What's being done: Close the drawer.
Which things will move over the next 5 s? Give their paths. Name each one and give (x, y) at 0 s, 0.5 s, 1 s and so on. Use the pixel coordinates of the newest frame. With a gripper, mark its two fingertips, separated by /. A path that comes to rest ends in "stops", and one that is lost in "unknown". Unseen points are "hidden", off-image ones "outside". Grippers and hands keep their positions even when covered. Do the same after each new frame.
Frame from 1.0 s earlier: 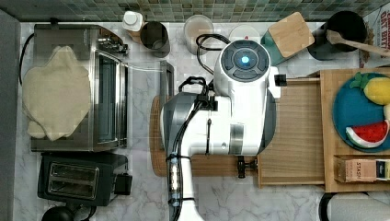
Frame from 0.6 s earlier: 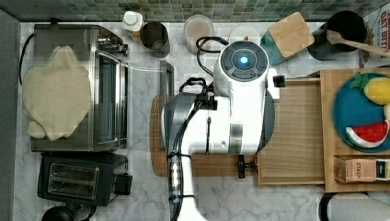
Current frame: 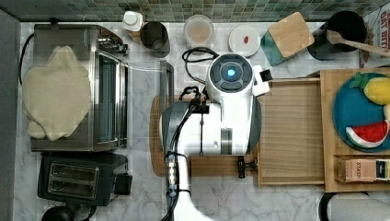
wooden drawer with black handle: (288, 131) (288, 131) (288, 131) (288, 131) (289, 131) (292, 131) (301, 131) (322, 131) (351, 130) stops
gripper: (228, 105)/(223, 102) (221, 104)/(216, 103) (219, 119)/(214, 118) (219, 124)/(214, 124) (225, 127)/(220, 127) (240, 127)/(235, 127) (246, 127)/(242, 128) (272, 126)/(267, 127) (302, 126)/(297, 127) stops

